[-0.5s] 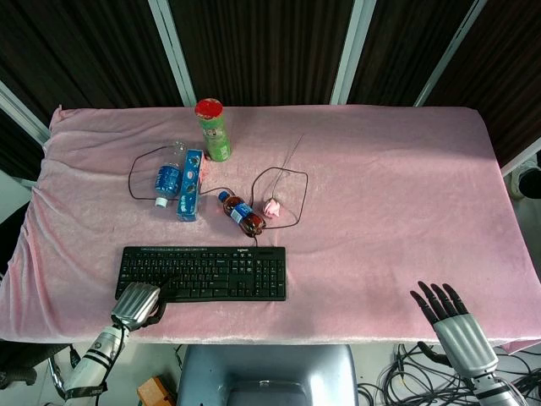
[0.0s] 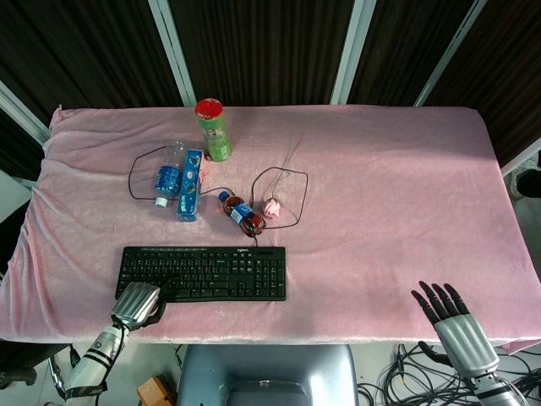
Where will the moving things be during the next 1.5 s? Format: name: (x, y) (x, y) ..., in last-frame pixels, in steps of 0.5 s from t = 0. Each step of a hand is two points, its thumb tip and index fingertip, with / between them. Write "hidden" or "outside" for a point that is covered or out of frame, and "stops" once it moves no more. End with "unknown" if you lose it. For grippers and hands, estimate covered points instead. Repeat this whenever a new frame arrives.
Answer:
left robot hand: (164, 300)/(178, 277) (164, 300)/(176, 277) (138, 310)/(144, 280) (99, 325)/(103, 282)

